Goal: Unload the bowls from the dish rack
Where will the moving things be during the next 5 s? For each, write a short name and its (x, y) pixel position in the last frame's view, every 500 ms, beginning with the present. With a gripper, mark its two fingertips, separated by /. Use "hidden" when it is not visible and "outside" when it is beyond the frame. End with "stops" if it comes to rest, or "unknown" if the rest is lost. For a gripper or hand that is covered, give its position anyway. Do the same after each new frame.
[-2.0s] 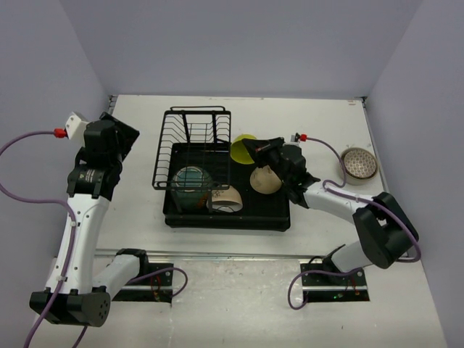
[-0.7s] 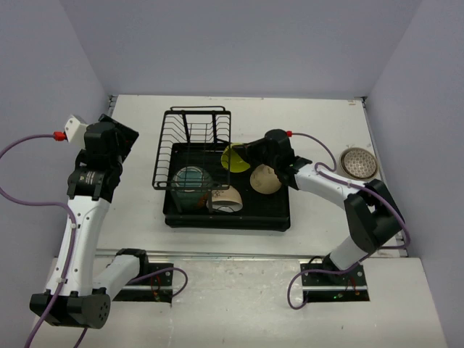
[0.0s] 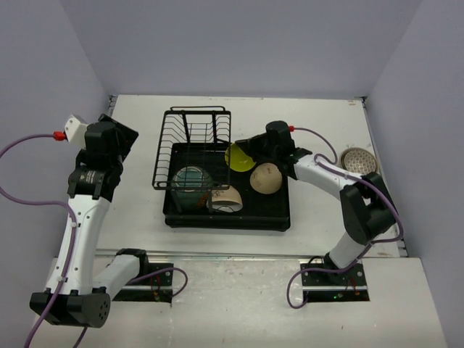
lime green bowl: (240, 157) (244, 156) (245, 156) (245, 156) (245, 156) (244, 155) (244, 152) (293, 149) (338, 148) (353, 161) (357, 162)
robot's left gripper: (113, 153)/(128, 129) (114, 153)/(129, 129) (114, 151)/(129, 128) (115, 150)/(130, 126) (116, 150)/(130, 126) (116, 150)/(131, 127) (117, 150)/(132, 127) (115, 149)/(132, 127) (116, 149)/(133, 127) (119, 142)/(137, 122) (121, 142)/(138, 121)
robot's right gripper: (237, 143)/(237, 143) (240, 151)/(241, 155) (238, 139)/(241, 147) (253, 142)/(262, 146) (260, 157)/(269, 158) (257, 158)/(257, 158) (252, 148)/(252, 148) (315, 135)/(316, 135) (356, 159)/(356, 159) (368, 173)/(368, 173) (373, 174)/(373, 174)

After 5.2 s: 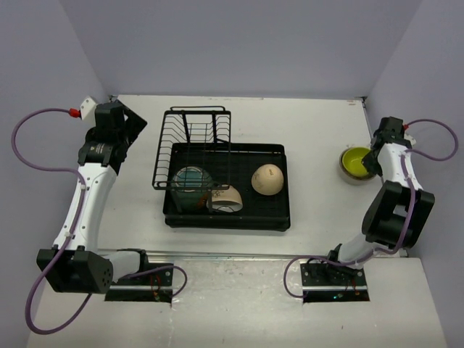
robot's left gripper: (121, 141)/(139, 120) (122, 141)/(139, 120) (118, 142)/(135, 121) (110, 150)/(127, 127) (112, 160)/(127, 136) (124, 174)/(127, 148) (123, 165)/(125, 139) (126, 161)/(128, 135) (127, 156)/(129, 130) (129, 154)/(132, 128) (129, 153)/(131, 127)
robot's right gripper: (371, 172)/(371, 173) (367, 169)/(372, 173) (345, 134)/(354, 140) (272, 158)/(280, 161) (259, 180)/(263, 188) (245, 196)/(246, 209) (231, 207)/(235, 216) (226, 202)/(230, 211) (224, 203)/(228, 211) (223, 205)/(229, 211) (221, 198)/(225, 205)

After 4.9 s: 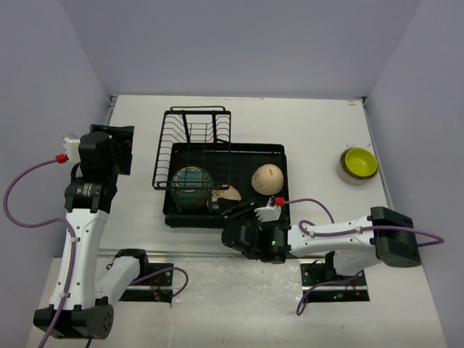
floral bowl with white interior: (224, 199) (224, 199) (223, 197) (223, 197) (224, 196) (232, 197) (232, 192) (229, 188) (240, 176) (255, 161) (262, 127)
teal bowl with orange flower: (192, 188) (192, 188) (192, 188) (192, 188) (192, 188) (197, 190) (200, 186) (201, 177) stops
robot's right gripper: (220, 199)/(224, 206) (227, 195)/(231, 202) (224, 188)/(226, 195) (224, 191)/(226, 197) (221, 191)/(221, 192) (230, 192)/(230, 194) (233, 184)/(233, 185) (228, 179)/(228, 180) (243, 167)/(243, 168) (259, 152)/(259, 153) (265, 116)/(265, 117)

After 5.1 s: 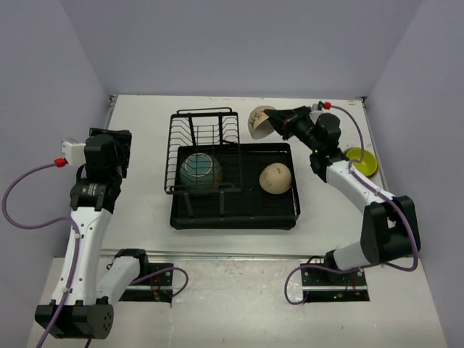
floral bowl with white interior: (262, 123) (303, 130) (346, 147) (364, 185) (366, 200) stops
robot's left gripper: (122, 157)/(126, 131) (124, 158)/(128, 132) (128, 158)/(133, 133) (130, 159)/(135, 134) (131, 159)/(136, 135) (132, 160)/(136, 136) (131, 161)/(136, 136) (127, 161)/(136, 138) (146, 159)/(150, 152) (161, 170)/(162, 167) (167, 168)/(167, 168)
robot's right gripper: (265, 112)/(265, 113) (293, 120)/(294, 121) (334, 139)/(335, 139) (353, 176)/(354, 176) (356, 191)/(357, 191) (352, 194)/(353, 195) (351, 187)/(357, 190) (346, 160)/(353, 166) (271, 127)/(277, 130) (247, 146)/(251, 150) (236, 166)/(241, 170)

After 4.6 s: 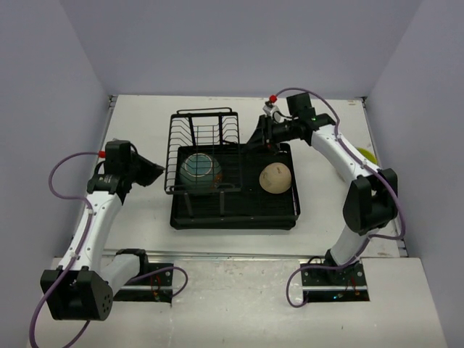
plain beige bowl: (276, 178) (276, 178) (276, 178) (276, 178) (276, 178) (274, 178) (273, 178) (272, 178) (271, 179) (267, 188) (267, 189)
robot's left gripper: (162, 170)/(163, 168) (169, 168)/(169, 168) (172, 168)/(172, 168) (175, 168)/(175, 168) (177, 166)/(177, 166) (177, 164)/(177, 164) (177, 164)/(178, 164) (177, 163)/(178, 163) (177, 162)/(178, 161) stops
robot's right gripper: (242, 151)/(247, 155) (235, 167)/(240, 170) (224, 170)/(230, 175) (217, 166)/(227, 171) (215, 166)/(225, 172) (212, 166)/(223, 174) (209, 166)/(221, 174) (209, 166)/(218, 174) (211, 170)/(217, 176) (212, 172)/(216, 178) (212, 173)/(214, 179)

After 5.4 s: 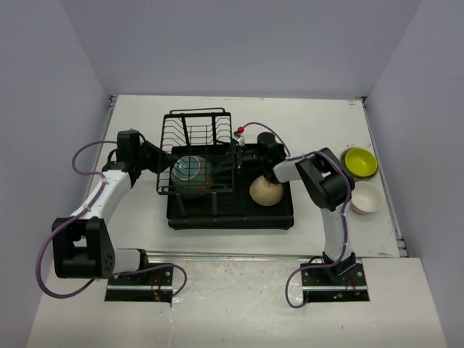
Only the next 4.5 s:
teal bowl with orange flower: (192, 177) (189, 177) (188, 185) (188, 187) (184, 188) (183, 190) (184, 191) (189, 190) (194, 189) (199, 185)
plain beige bowl: (266, 190) (264, 190) (264, 191) (264, 191) (256, 191) (254, 193) (256, 195) (260, 194) stops
robot's right gripper: (212, 173)/(214, 178) (209, 172)/(211, 177) (200, 172)/(201, 177) (200, 177)/(201, 180) (194, 181)/(194, 182) (190, 181)/(190, 182) (192, 182)/(192, 183) (199, 180)/(199, 181) (202, 179)/(202, 180) (208, 179)/(208, 180)

